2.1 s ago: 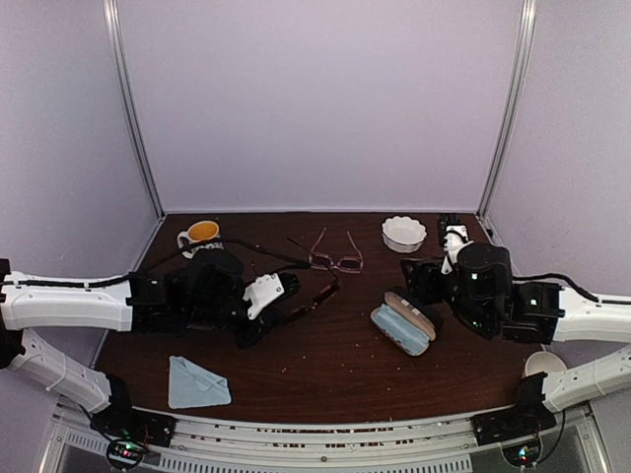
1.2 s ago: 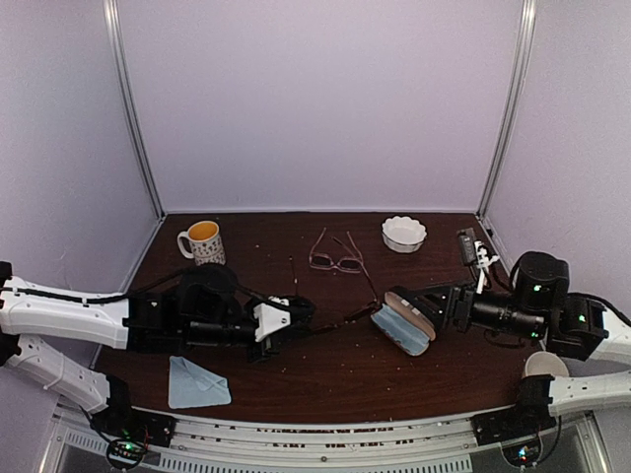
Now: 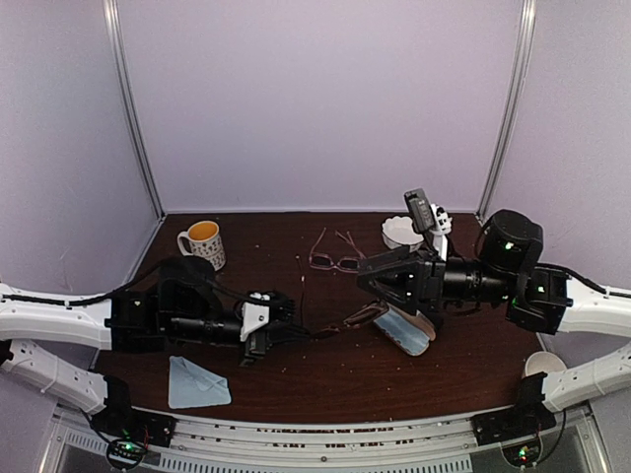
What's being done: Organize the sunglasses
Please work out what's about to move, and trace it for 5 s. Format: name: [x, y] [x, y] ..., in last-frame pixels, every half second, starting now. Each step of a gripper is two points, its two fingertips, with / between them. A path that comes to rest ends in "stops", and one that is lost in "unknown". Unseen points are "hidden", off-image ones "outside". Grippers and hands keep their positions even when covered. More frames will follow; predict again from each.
brown sunglasses: [346, 316] [343, 315] [340, 314] [335, 312] [327, 295] [333, 298] [339, 306] [341, 307] [342, 304] [343, 301] [345, 298]
robot's left gripper: [307, 335]/[307, 336] [308, 333]/[308, 333] [307, 331]/[307, 331] [305, 324]/[305, 325] [301, 312]/[301, 312] [309, 312]/[309, 313] [314, 317]/[314, 317] [316, 318]/[316, 319] [318, 314]/[319, 315] [318, 313]/[319, 314] [309, 298]/[314, 326]
robot's right gripper: [358, 281]/[357, 268] [349, 288]/[347, 276] [347, 289]/[345, 278] [349, 298]/[342, 287] [359, 287]/[369, 276] [352, 288]/[376, 287] [349, 295]/[370, 295] [345, 306]/[363, 305] [347, 307]/[363, 306] [351, 307]/[362, 306] [356, 301]/[368, 300]

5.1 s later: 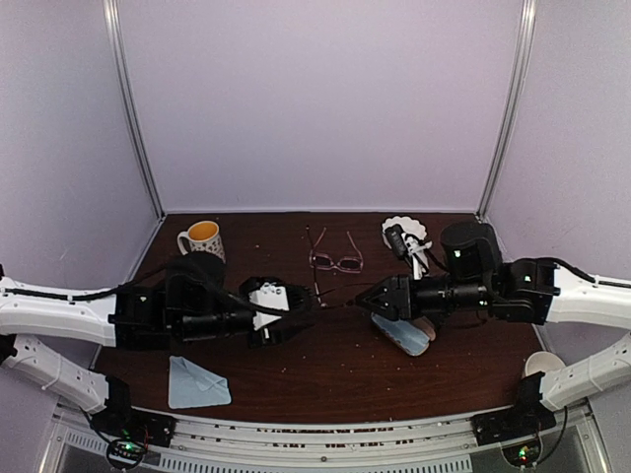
brown sunglasses: [345, 298] [352, 299] [357, 304] [360, 306] [361, 305] [361, 302] [356, 301] [350, 306] [345, 310] [345, 305] [353, 290]
robot's left gripper: [306, 293]/[312, 324] [317, 277]/[327, 312] [345, 293]/[352, 341] [353, 302]/[357, 346] [347, 301]/[352, 345] [296, 280]/[309, 326] [305, 299]/[317, 341] [322, 299]/[331, 339] [329, 304]/[335, 343] [333, 307]/[339, 346] [309, 264]/[327, 311]
robot's right gripper: [358, 299]/[370, 297] [362, 301]/[373, 295] [365, 310]/[376, 302] [364, 310]/[375, 302] [364, 310]/[375, 302] [371, 308]/[382, 301] [368, 306]/[377, 298] [360, 309]/[370, 301] [349, 315]/[358, 308] [344, 311]/[354, 304] [352, 293]/[365, 288]

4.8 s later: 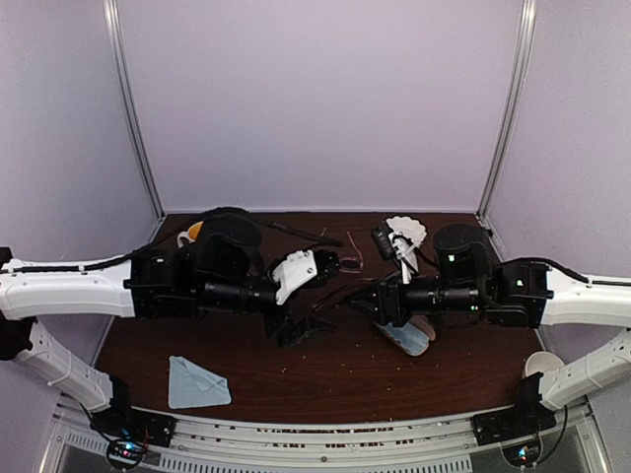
brown sunglasses: [346, 296] [369, 279] [381, 271] [379, 275] [375, 271] [374, 268] [374, 268] [375, 266] [378, 263] [380, 262] [384, 266]
robot's left gripper: [324, 285]/[335, 328] [297, 258]/[324, 293] [319, 249]/[351, 257] [320, 266]/[347, 254] [343, 265]/[363, 250] [357, 268]/[375, 252] [361, 270]/[377, 254] [366, 265]/[375, 255] [372, 258]/[375, 254] [374, 259]/[377, 255] [373, 263]/[376, 261]
robot's right gripper: [346, 299]/[357, 293] [368, 282]/[382, 276] [377, 282]/[391, 271] [379, 283]/[392, 268] [375, 282]/[388, 266] [371, 279]/[383, 264] [367, 271]/[380, 255] [363, 273]/[376, 257] [365, 269]/[378, 253] [361, 272]/[383, 249] [364, 280]/[396, 250]

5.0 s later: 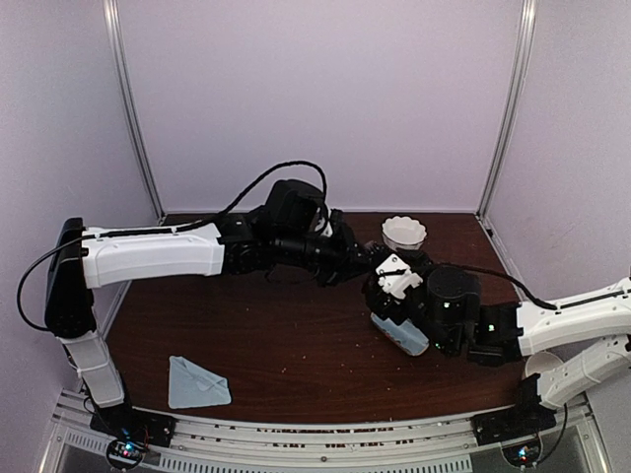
brown sunglasses: [385, 266] [392, 270] [392, 274] [368, 277] [376, 295] [390, 314] [401, 318] [402, 323] [405, 323] [406, 326] [405, 329]
robot's left gripper: [374, 264]/[377, 262] [385, 271]/[387, 268] [387, 278]/[389, 275] [358, 271]/[360, 268] [370, 297]/[372, 295] [384, 310]/[386, 307] [397, 311]/[399, 309] [396, 319]/[399, 317] [400, 316]/[402, 314] [397, 323]/[399, 321] [399, 322]/[403, 318]
robot's right gripper: [365, 281]/[398, 251] [385, 289]/[426, 261] [400, 300]/[440, 278] [406, 301]/[446, 281] [432, 281]/[475, 275] [450, 283]/[489, 285] [446, 280]/[484, 285] [446, 284]/[483, 288] [444, 287]/[481, 291] stops

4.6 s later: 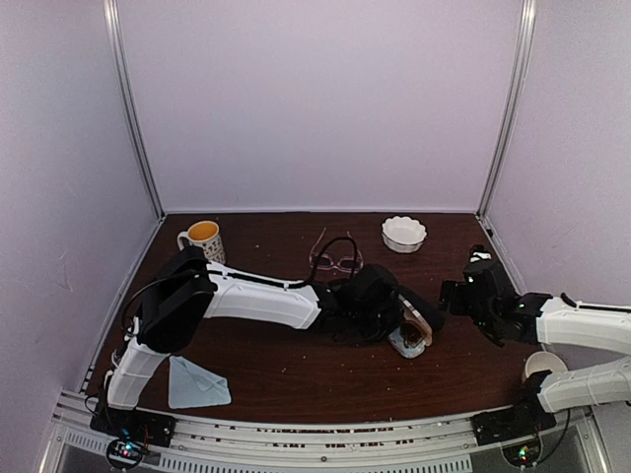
robot's left gripper: [399, 322]/[401, 320] [399, 323]/[403, 318] [398, 326]/[406, 317] [379, 318]/[398, 305] [357, 324]/[374, 320] [357, 330]/[367, 329] [369, 343]/[377, 342] [377, 348]/[384, 346] [387, 342]/[392, 340] stops
robot's right gripper: [443, 287]/[480, 290] [442, 288]/[479, 291] [441, 287]/[478, 290] [443, 284]/[480, 288] [432, 282]/[467, 285] [418, 292]/[445, 290] [425, 298]/[441, 298] [417, 306]/[427, 307] [414, 311]/[420, 311] stops

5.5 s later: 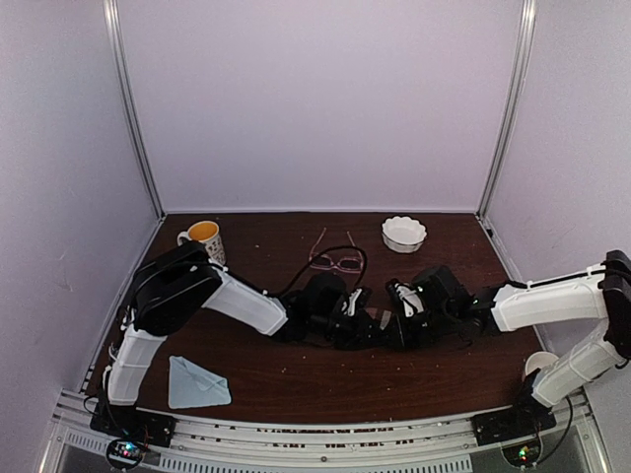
plaid glasses case: [393, 327] [392, 326] [392, 327] [391, 327] [382, 332] [366, 336] [340, 332] [331, 323] [276, 318] [222, 307] [203, 308]
robot's left gripper: [384, 342]/[388, 340] [377, 347]/[380, 345] [368, 342]/[374, 340] [351, 342]/[358, 341] [331, 342]/[338, 342] [313, 333]/[330, 332] [314, 315]/[327, 307] [319, 306]/[322, 303] [229, 291]/[236, 287] [196, 290]/[203, 285] [182, 302]/[201, 292]
robot's right gripper: [380, 337]/[382, 337] [379, 332]/[384, 331] [384, 314]/[408, 306] [380, 330]/[399, 319] [365, 345]/[385, 332] [355, 349]/[375, 337] [323, 343]/[343, 328] [312, 332]/[336, 316] [332, 329]/[368, 309] [352, 326]/[388, 309] [373, 312]/[409, 298]

